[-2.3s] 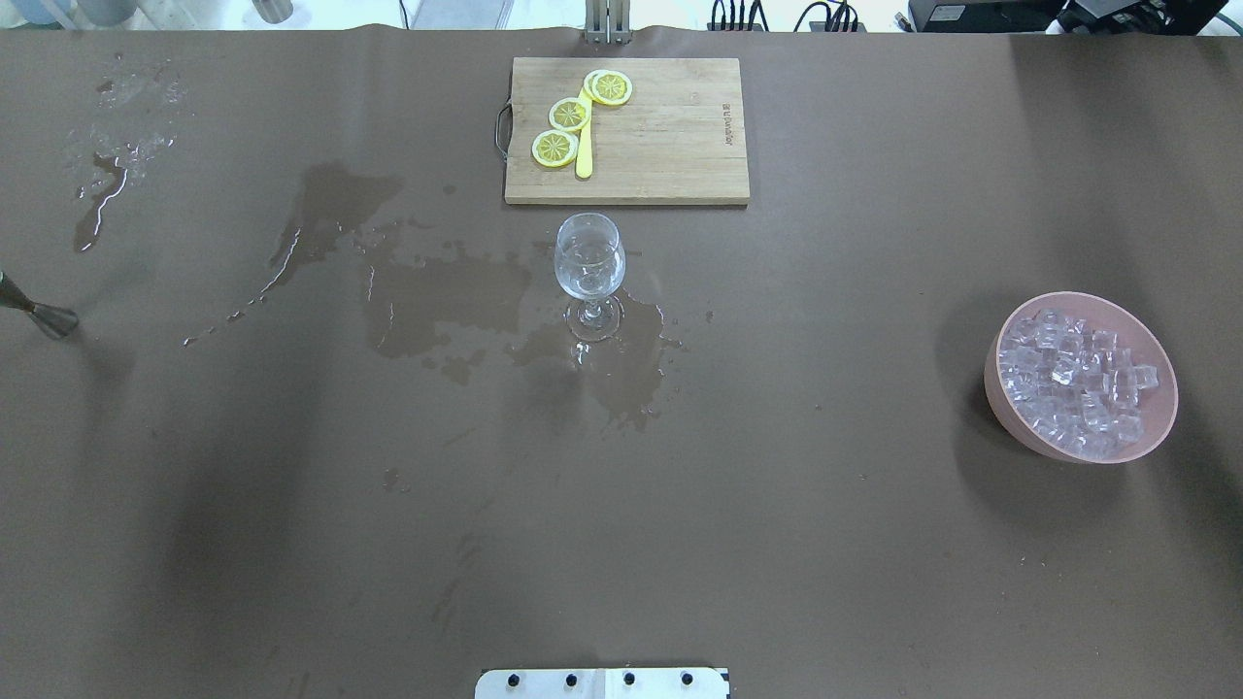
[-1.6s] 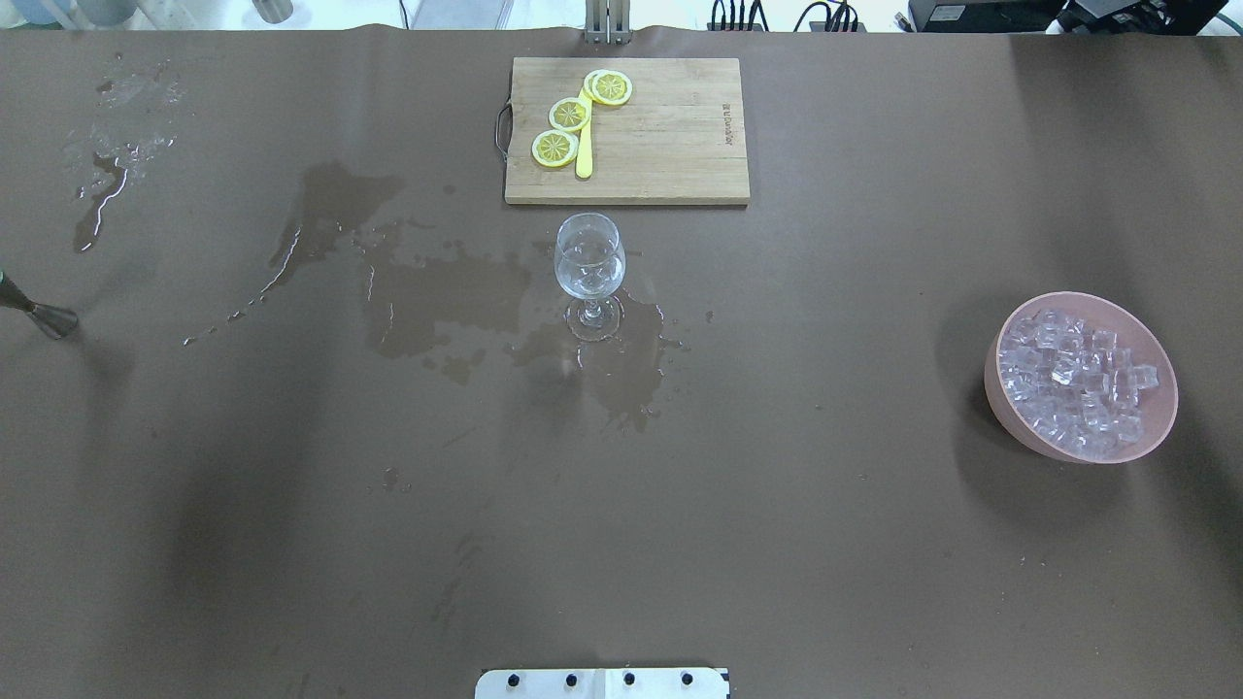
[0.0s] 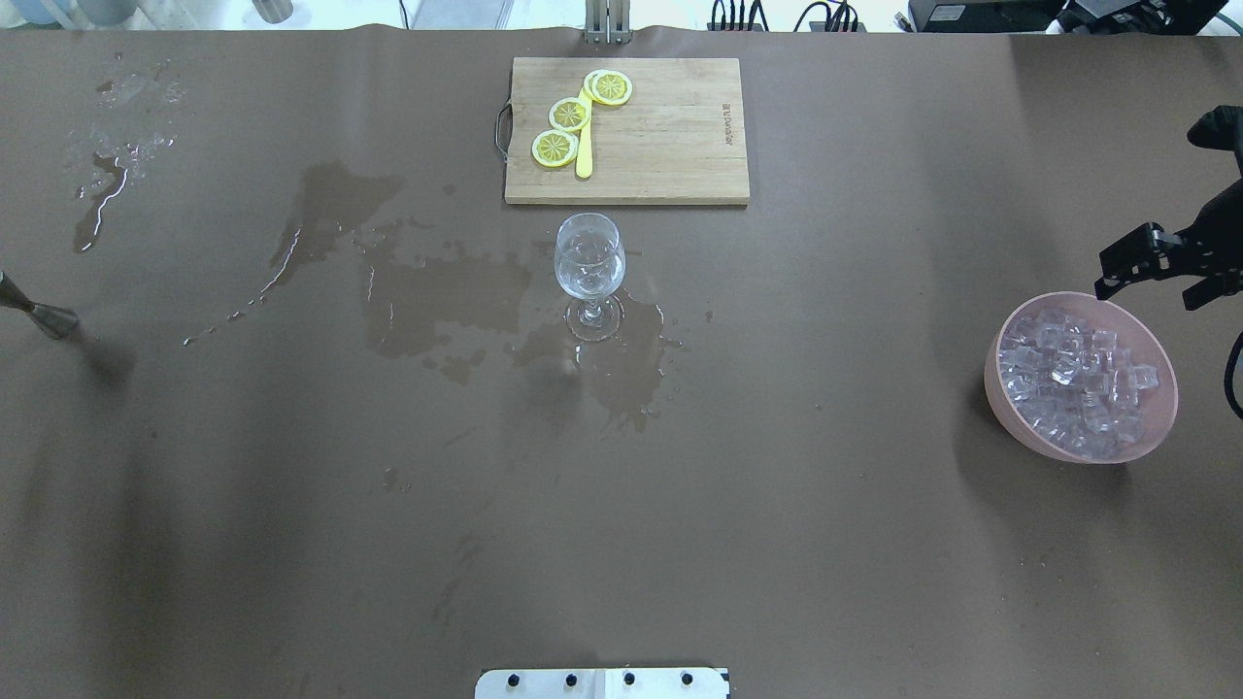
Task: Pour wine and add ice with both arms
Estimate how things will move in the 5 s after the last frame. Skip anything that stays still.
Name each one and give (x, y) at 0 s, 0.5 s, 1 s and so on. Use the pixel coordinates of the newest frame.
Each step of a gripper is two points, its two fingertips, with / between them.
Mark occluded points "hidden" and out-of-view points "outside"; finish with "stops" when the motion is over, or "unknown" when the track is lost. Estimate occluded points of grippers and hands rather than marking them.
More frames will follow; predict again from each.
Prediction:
robot's left gripper: outside outside outside outside outside outside outside outside outside/(6, 306) outside/(17, 295) outside/(30, 288)
robot's right gripper: (1103, 291)/(1187, 302) (1098, 323)/(1171, 331) (1075, 346)/(1145, 352) (1068, 356)/(1132, 362) (1041, 353)/(1103, 359) (1043, 357)/(1105, 363) (1057, 364)/(1112, 370) (1054, 362)/(1106, 367) stops

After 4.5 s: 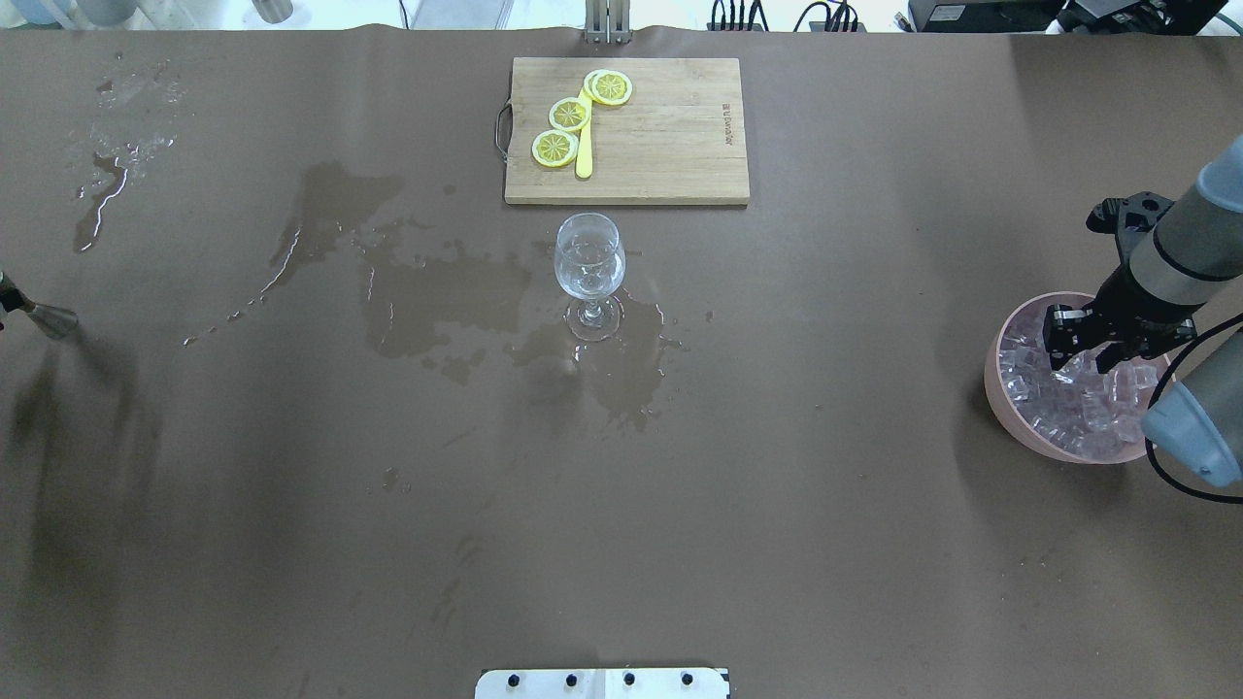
steel jigger: (27, 305) (27, 305) (27, 305) (27, 305) (27, 305) (27, 305) (27, 305) (27, 304) (27, 302) (28, 295) (45, 278)
robot's left gripper: outside/(18, 295) outside/(30, 288) outside/(46, 299) outside/(44, 308) (4, 296)/(50, 302) (16, 291)/(55, 296) (15, 294)/(49, 298) (18, 292)/(46, 296) (27, 292)/(45, 294) (32, 291)/(46, 293) (54, 276)/(67, 278)

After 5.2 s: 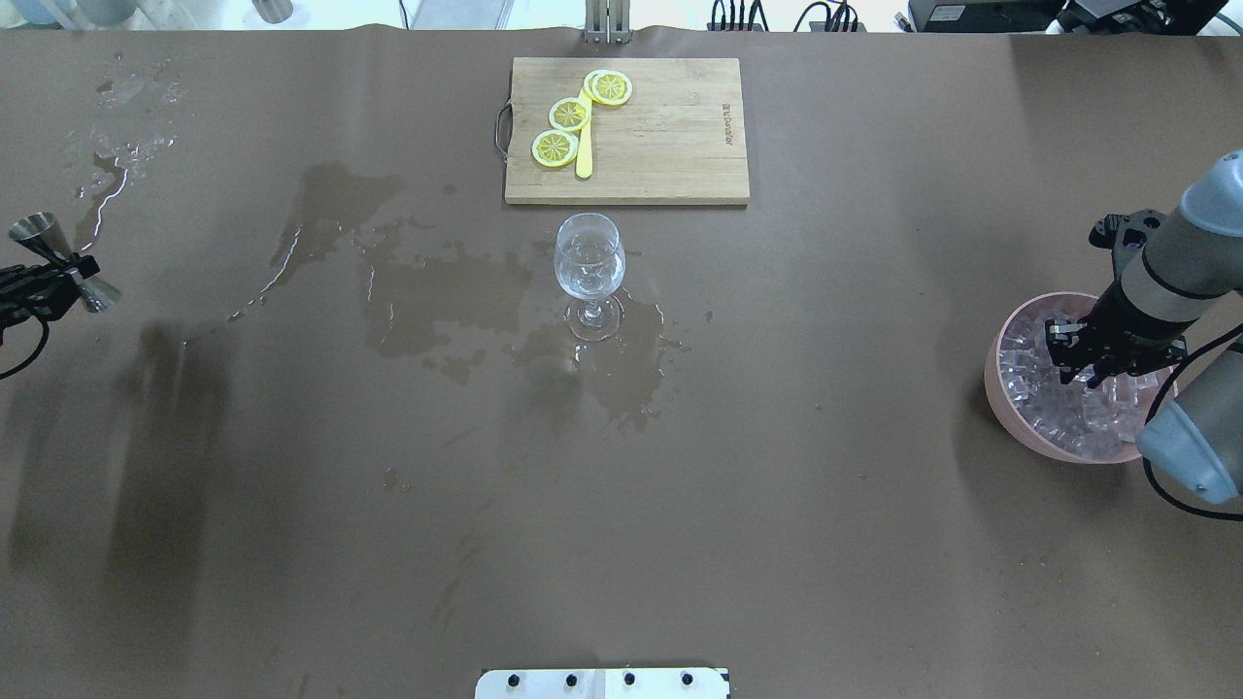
steel jigger: (64, 262) (161, 207) (252, 140) (330, 148) (398, 152) (446, 147) (479, 164) (503, 194) (520, 212) (522, 208) (516, 200)
clear ice cube: (1082, 375) (1080, 369) (1084, 347) (1095, 317) (1104, 287) (1106, 255) (1113, 238) (1124, 232) stops
robot's left gripper: (81, 260)/(93, 262) (184, 202)/(196, 205) (267, 139)/(280, 142) (334, 147)/(349, 149) (419, 151)/(435, 160) (456, 136)/(472, 149) (482, 157)/(495, 173) (504, 188)/(514, 205) (517, 193)/(524, 211) (521, 185)/(526, 202) (513, 177)/(517, 195)
robot's right gripper: (1068, 376)/(1089, 379) (1065, 371)/(1087, 375) (1065, 349)/(1087, 353) (1076, 323)/(1098, 328) (1086, 284)/(1109, 289) (1089, 250)/(1111, 256) (1086, 239)/(1108, 244) (1095, 235)/(1118, 241) (1111, 226)/(1135, 233) stops

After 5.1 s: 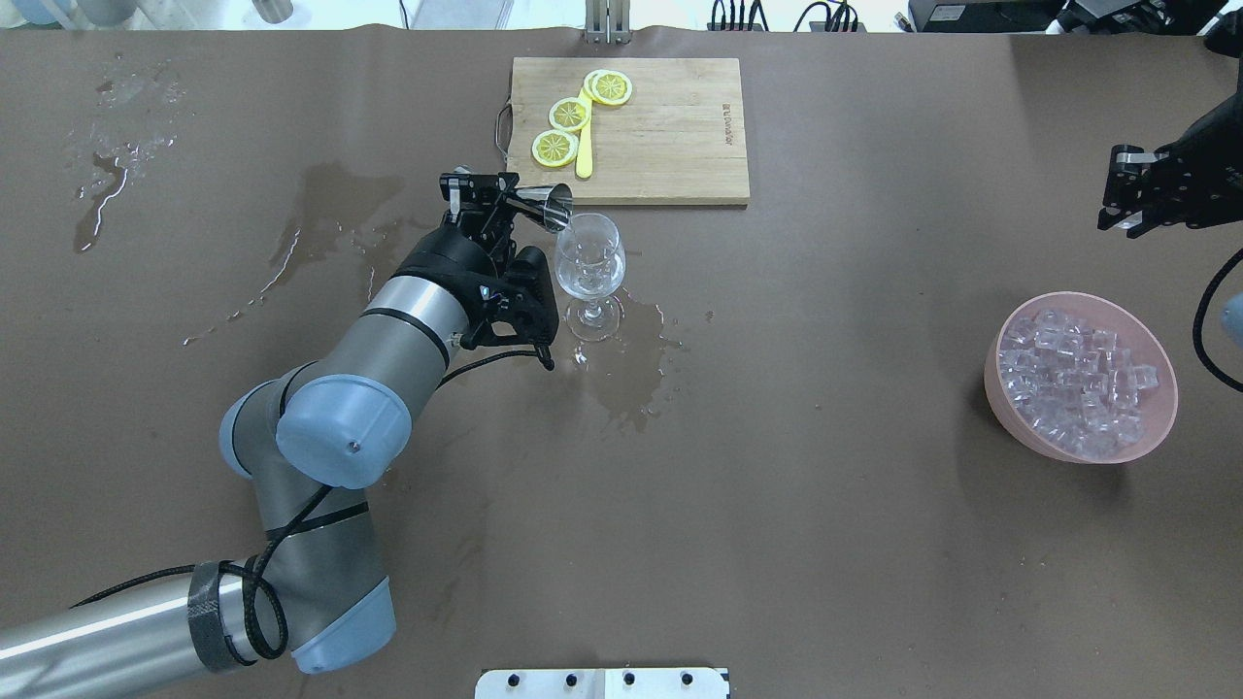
steel jigger: (515, 198) (518, 191) (520, 186) (522, 181) (515, 177) (433, 184) (335, 170) (196, 196) (62, 227) (26, 237) (16, 243)
clear ice cube: (1125, 223) (1114, 208) (1077, 180) (1036, 151) (970, 132) (898, 137) (786, 157) (649, 194) (601, 233) (592, 234) (591, 225)
robot's left gripper: (512, 176)/(516, 193) (516, 167)/(518, 184) (522, 158)/(522, 175) (524, 158)/(522, 174) (513, 154)/(519, 172) (434, 173)/(447, 188) (330, 166)/(347, 177) (207, 191)/(224, 197) (63, 221)/(78, 224) (18, 232)/(33, 235) outside/(8, 237)
robot's right gripper: (1104, 225)/(1128, 231) (1096, 214)/(1120, 221) (1071, 183)/(1095, 189) (1017, 158)/(1041, 163) (943, 138)/(968, 142) (877, 140)/(901, 143) (767, 162)/(791, 163) (644, 192)/(667, 191) (595, 235)/(618, 234) (592, 232)/(614, 230) (599, 217)/(621, 215)

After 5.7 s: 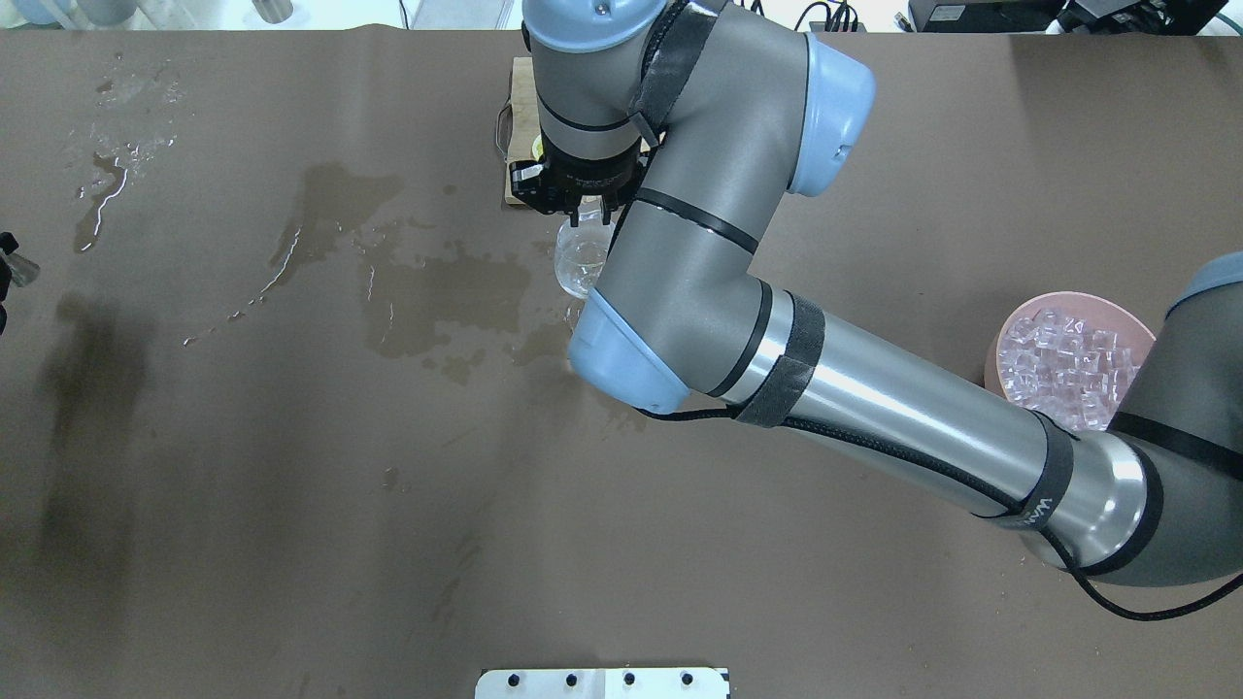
steel jigger: (2, 250) (12, 262) (20, 270) (23, 270) stops
clear ice cube: (590, 214) (589, 243) (588, 264) stops
robot's left gripper: outside/(11, 237) (8, 245)/(24, 247) (17, 252)/(33, 254) (19, 254)/(35, 256) (23, 257)/(38, 259) (18, 255)/(46, 259) outside/(52, 269) outside/(4, 332) outside outside outside
robot's right gripper: (592, 210)/(615, 208) (577, 202)/(632, 198) (641, 134)/(725, 131) (908, 117)/(992, 106) (1185, 142)/outside outside outside outside outside stops

